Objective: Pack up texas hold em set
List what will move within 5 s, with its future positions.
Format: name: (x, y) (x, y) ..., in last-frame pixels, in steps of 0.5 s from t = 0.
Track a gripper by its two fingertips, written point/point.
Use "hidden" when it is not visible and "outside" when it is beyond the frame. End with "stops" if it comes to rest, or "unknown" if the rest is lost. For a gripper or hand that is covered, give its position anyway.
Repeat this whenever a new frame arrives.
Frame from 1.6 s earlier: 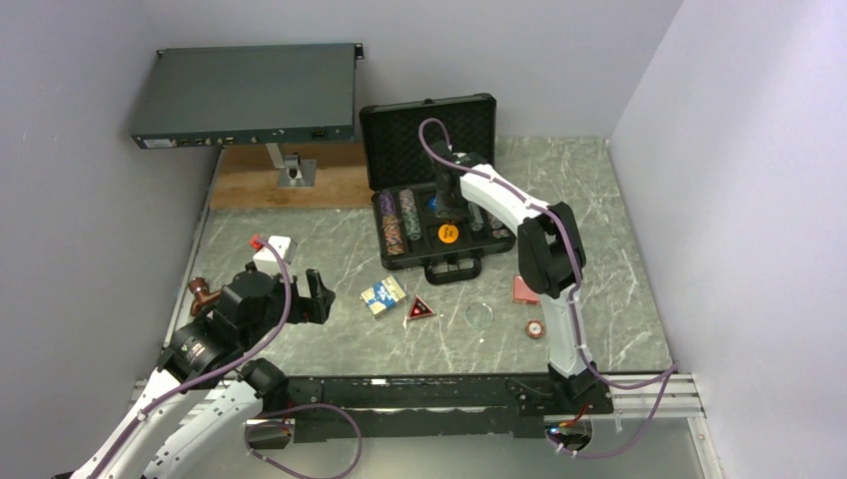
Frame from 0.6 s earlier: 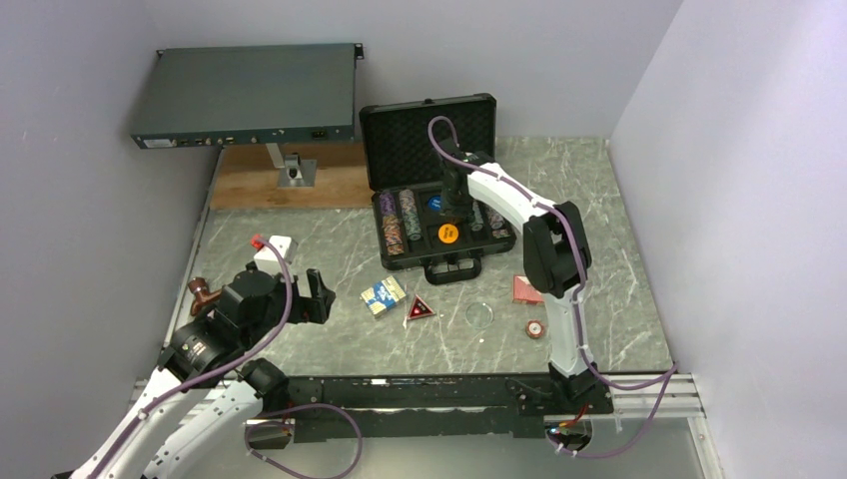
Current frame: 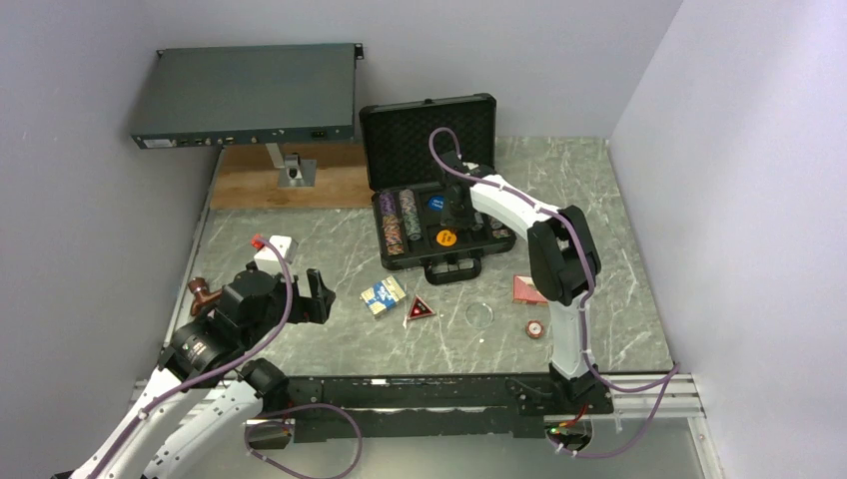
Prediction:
red card deck: (532, 290) (532, 290) (532, 290) (532, 290) (532, 290) (532, 290) (531, 289) (531, 273) (500, 237) (462, 206) (437, 194)
robot's left gripper: (295, 287)/(334, 293) (295, 287)/(334, 293) (295, 287)/(334, 293) (295, 287)/(334, 293) (295, 287)/(334, 293) (292, 268)/(325, 258) (290, 275)/(315, 249) (283, 259)/(297, 229) (271, 229)/(263, 194) (284, 205)/(263, 172) (278, 195)/(261, 163)
robot's right gripper: (453, 232)/(453, 232) (452, 227)/(453, 227) (456, 216)/(462, 216) (473, 247)/(513, 258) (507, 271)/(531, 304) (531, 273)/(543, 308) (530, 275)/(539, 306) (531, 268)/(540, 290) (488, 192)/(500, 215) (453, 177)/(465, 198) (431, 186)/(442, 207)

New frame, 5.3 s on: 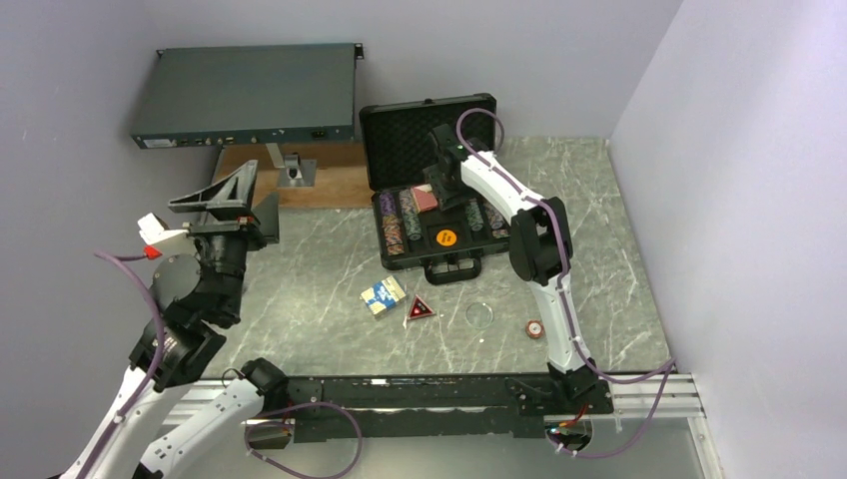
robot's left gripper: (274, 191)/(255, 160) (265, 200)/(249, 169) (255, 273)/(263, 239) (242, 301)/(255, 267) (236, 313)/(254, 280) (243, 329)/(277, 305) (260, 318)/(300, 307) (264, 314)/(301, 306) (266, 314)/(303, 306) (270, 313)/(309, 307) (282, 314)/(322, 313)
robot's right gripper: (430, 187)/(439, 208) (434, 188)/(442, 209) (440, 188)/(447, 209) (440, 189)/(447, 210) (449, 186)/(462, 217) (443, 178)/(454, 191) (431, 178)/(431, 178) (438, 181)/(438, 181) (440, 186)/(441, 187) (433, 175)/(441, 178) (454, 178)/(478, 186)

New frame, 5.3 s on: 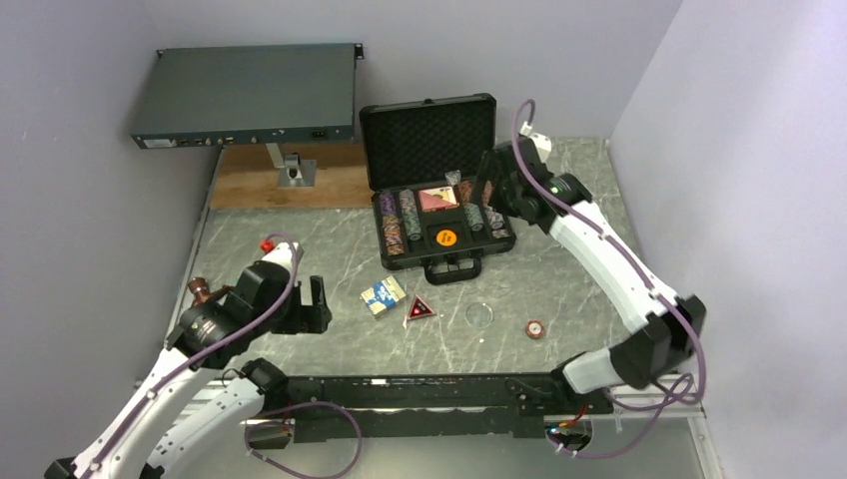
blue and cream card deck: (383, 295) (383, 295) (383, 295) (383, 295) (383, 295) hidden hidden hidden (450, 221) (452, 227) (450, 231)
robot's left gripper: (290, 313)/(330, 315) (320, 298)/(356, 309) (326, 285)/(360, 294) (364, 270)/(384, 299) (378, 286)/(391, 313) (379, 288)/(390, 310) (384, 260)/(397, 282) (411, 207)/(422, 232) (440, 212)/(447, 236) (451, 214)/(452, 239) (448, 220)/(447, 244)
robot's right gripper: (477, 195)/(517, 207) (503, 226)/(542, 240) (513, 230)/(553, 245) (511, 236)/(552, 250) (517, 246)/(558, 260) (519, 251)/(559, 266) (517, 251)/(558, 266) (519, 250)/(560, 266) (530, 256)/(572, 273) (534, 260)/(579, 272) (540, 262)/(585, 271)

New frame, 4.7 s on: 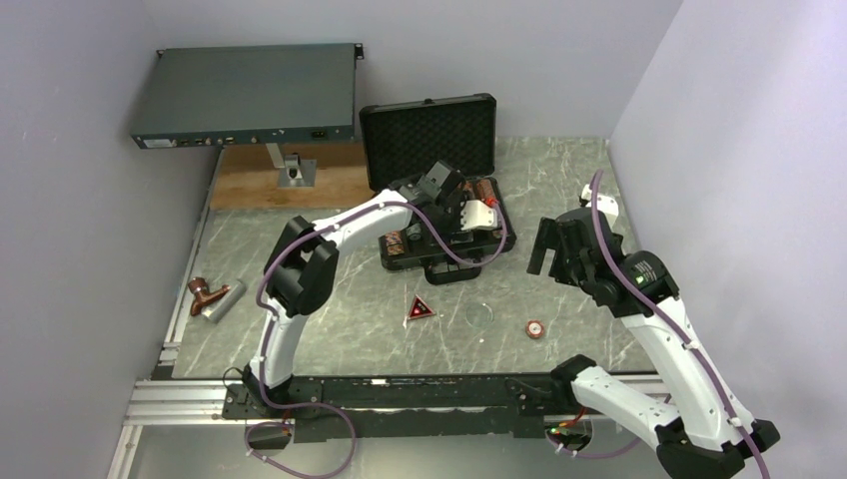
robot's left gripper: (451, 217)/(451, 241) (447, 220)/(448, 243) (445, 222)/(449, 245) (446, 212)/(452, 245) (411, 198)/(439, 227) (369, 261)/(399, 262) (329, 286)/(363, 292) (316, 286)/(351, 294) (317, 287)/(351, 295) (317, 286)/(352, 295) (320, 290)/(354, 301)
robot's right gripper: (536, 259)/(582, 269) (542, 266)/(589, 276) (545, 267)/(590, 280) (545, 268)/(590, 282) (513, 244)/(549, 255) (464, 225)/(474, 229) (437, 209)/(437, 209) (441, 220)/(442, 220) (441, 218)/(441, 218) (449, 213)/(449, 213) (447, 230)/(447, 230)

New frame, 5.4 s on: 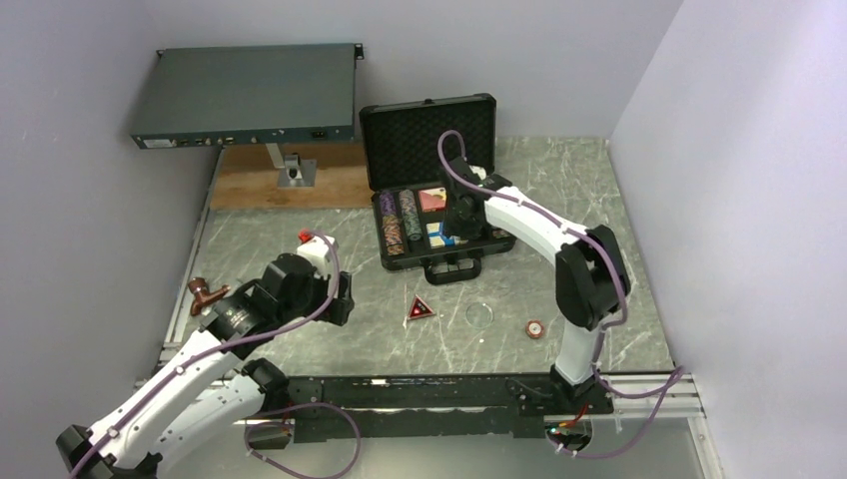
red and black triangular marker: (420, 310) (420, 310) (420, 310) (420, 310) (420, 310) (420, 310) (419, 309) (412, 299) (408, 270) (422, 232) (435, 198)
robot's left gripper: (316, 291)/(352, 303) (271, 288)/(314, 288) (268, 290)/(311, 288) stops
robot's right gripper: (448, 236)/(460, 237) (433, 273)/(466, 271) (406, 304)/(444, 299) (410, 312)/(448, 316) (403, 306)/(437, 312) (408, 308)/(439, 313) (412, 309)/(437, 312) (402, 298)/(427, 301) (392, 263)/(418, 267) (422, 212)/(446, 219) (432, 197)/(454, 203)

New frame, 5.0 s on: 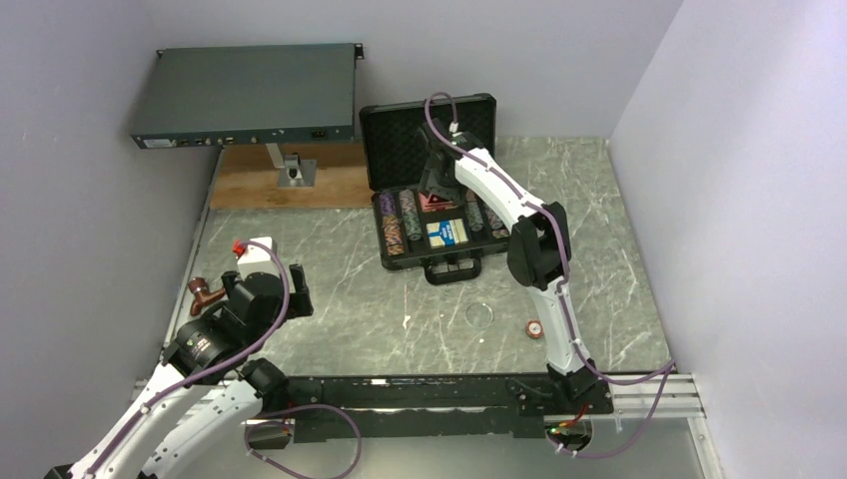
robot's left gripper: (264, 293)/(306, 289) (264, 293)/(307, 289) (267, 293)/(309, 290) (267, 293)/(309, 290) (270, 289)/(312, 288) (302, 286)/(340, 296) (317, 288)/(353, 301) stops
robot's right gripper: (431, 197)/(453, 203) (427, 197)/(456, 206) (425, 192)/(459, 202) (456, 218)/(495, 228) (474, 272)/(513, 282) (475, 298)/(515, 308) (518, 321)/(546, 344) (525, 320)/(546, 342) (530, 325)/(544, 339) (531, 324)/(543, 335) (528, 314)/(541, 324)

